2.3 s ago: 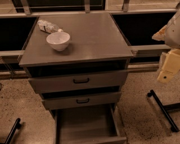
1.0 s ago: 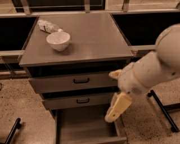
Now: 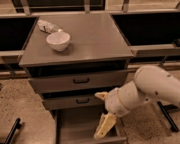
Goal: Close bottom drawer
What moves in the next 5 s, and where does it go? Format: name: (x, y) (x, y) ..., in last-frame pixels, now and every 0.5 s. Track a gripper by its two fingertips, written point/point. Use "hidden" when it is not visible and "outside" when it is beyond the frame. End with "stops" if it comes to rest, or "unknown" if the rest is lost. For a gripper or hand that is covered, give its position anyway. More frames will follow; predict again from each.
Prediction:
white gripper with tan fingers: (95, 95)/(96, 138) (91, 102)/(91, 142) (90, 105)/(90, 143) (90, 114)/(93, 143) (91, 115)/(93, 143) (92, 115)/(93, 143) (99, 120)/(98, 143) (101, 135)/(101, 143) (101, 142)/(101, 143) (101, 143)/(101, 143) (102, 143)/(102, 143)

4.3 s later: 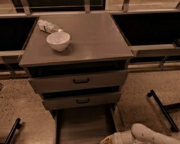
grey drawer with black handle: (87, 126) (87, 126) (87, 126) (87, 126) (87, 126) (87, 125) (86, 124) (86, 123) (86, 122) (85, 120) (85, 117)
white gripper with tan fingers: (100, 143)/(101, 143) (102, 143)/(102, 143) (103, 143)/(103, 143) (104, 143)/(104, 143) (103, 143)/(103, 143) (103, 143)/(103, 143) (103, 143)/(103, 143) (103, 141)/(103, 143) (103, 137)/(103, 143) (104, 133)/(103, 143) (103, 132)/(102, 143)

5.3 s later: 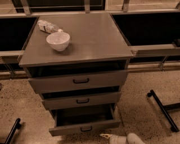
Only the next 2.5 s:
grey drawer with black handle: (85, 117) (85, 117) (85, 117) (84, 115) (84, 112) (84, 109)
white gripper with tan fingers: (100, 135)/(100, 143) (98, 134)/(98, 138) (97, 129)/(98, 131) (97, 127)/(97, 129) (99, 121)/(98, 133) (102, 116)/(98, 139)

